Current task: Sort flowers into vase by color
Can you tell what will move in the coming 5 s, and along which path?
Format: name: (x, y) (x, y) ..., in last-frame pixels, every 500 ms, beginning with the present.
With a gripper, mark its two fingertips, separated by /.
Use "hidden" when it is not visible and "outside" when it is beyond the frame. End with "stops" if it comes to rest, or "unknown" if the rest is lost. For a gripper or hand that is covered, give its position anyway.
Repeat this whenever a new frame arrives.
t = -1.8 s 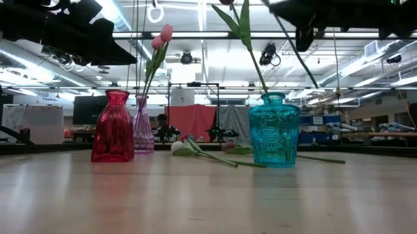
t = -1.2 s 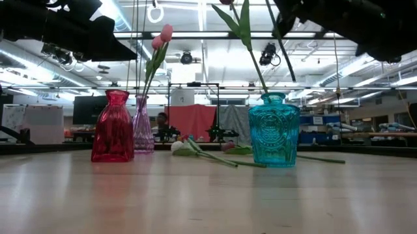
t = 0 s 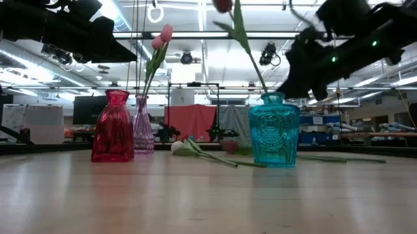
red tulip: (301, 155) (304, 154) (306, 154) (310, 154) (314, 155) stops
robot's right gripper: (270, 99)/(271, 99) (287, 140)/(291, 141) (286, 157)/(290, 156) (297, 148)/(297, 148) (284, 79)/(284, 79) (307, 117)/(308, 118) (313, 146)/(314, 146) (314, 140)/(315, 140) (288, 131)/(288, 131) (293, 134)/(296, 136) (254, 102)/(256, 106)

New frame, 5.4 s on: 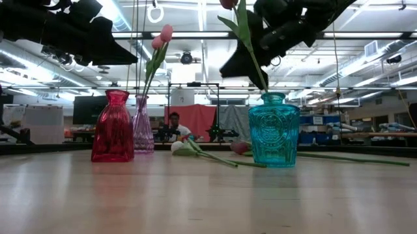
red tulip: (281, 151) (281, 151) (281, 151) (281, 151) (281, 151) (281, 151) (283, 151) (288, 152) (291, 131) (288, 77) (284, 24)
robot's right gripper: (221, 70)/(223, 75) (210, 46)/(211, 51) (208, 43)/(209, 48) (211, 46)/(212, 51) (272, 117)/(274, 118) (288, 141)/(291, 141) (274, 150)/(278, 148) (272, 154)/(275, 153) (276, 149)/(276, 149) (256, 66)/(256, 66) outside

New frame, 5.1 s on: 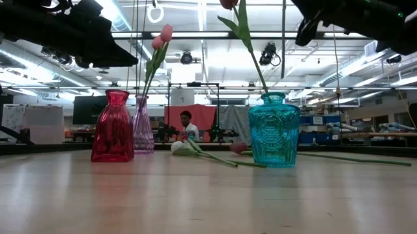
red tulip: (317, 155) (317, 155) (317, 155) (317, 155) (317, 155) (312, 154) (303, 123) (294, 73) (285, 23) (265, 29) (274, 43)
red tulip: (283, 13) (268, 26) (269, 49) (268, 76) (269, 77) (269, 78) stops
robot's right gripper: outside outside (263, 27)/(262, 29) (280, 79)/(277, 87) (292, 142)/(292, 142) (291, 159)/(292, 158) (277, 113)/(277, 114) (294, 14)/(294, 14) outside outside (266, 20)/(265, 23)

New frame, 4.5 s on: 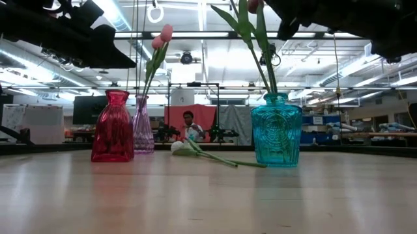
red tulip: (265, 29) (274, 43) (268, 69) (270, 72) stops
white tulip: (201, 153) (201, 153) (201, 153) (201, 153) (201, 153) (200, 154) (199, 154) (190, 150) (170, 140) (168, 94) (170, 39)
white tulip: (214, 157) (214, 157) (214, 157) (214, 157) (214, 157) (212, 157) (210, 157) (202, 155) (185, 148) (182, 150) (183, 154)
robot's left gripper: (129, 66)/(135, 65) (129, 66)/(135, 65) (142, 45)/(145, 36) (180, 52)/(187, 43) (197, 103)/(208, 97) (188, 141)/(201, 140) (185, 155)/(199, 155) (182, 160)/(192, 160) (181, 152)/(181, 152) (189, 90)/(189, 90) (198, 29)/(198, 29)
robot's right gripper: outside (266, 20)/(265, 23) (287, 57)/(280, 66) (293, 50)/(295, 52) (291, 47)/(294, 49) (299, 52)/(304, 53) stops

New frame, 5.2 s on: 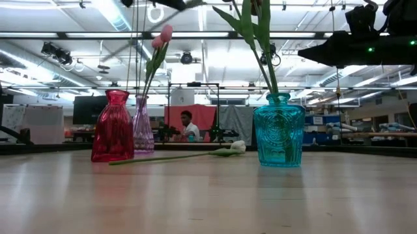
white tulip: (171, 17) (132, 23) (113, 26) (115, 25) (113, 68) (107, 141) (91, 159) (91, 159) (101, 119) (110, 79) (134, 36)
robot's left gripper: (184, 9)/(184, 9) (145, 8)/(145, 8) (148, 13)/(148, 13) (150, 17)/(150, 17) (145, 28)/(145, 28) (122, 104)/(123, 100) (48, 147)/(46, 131) (31, 164)/(23, 162) (46, 175)/(43, 174) (100, 106)/(100, 106) (149, 29)/(149, 29)

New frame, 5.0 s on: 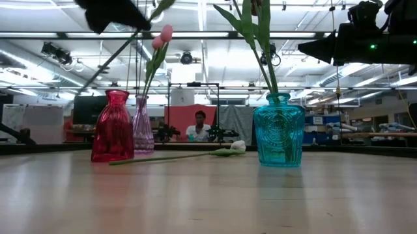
white tulip: (134, 36) (140, 21) (138, 21) (136, 42) (124, 63) (133, 79) (132, 81) (132, 81) (132, 81) (134, 80) (136, 80)
robot's left gripper: (149, 29)/(149, 29) (154, 1)/(154, 1) outside (142, 32)/(142, 32) (129, 56)/(128, 52) (123, 57)/(122, 49) (128, 19)/(124, 5) (120, 95)/(120, 93) (114, 130)/(115, 131) (111, 139)/(112, 140) (101, 145)/(102, 146)

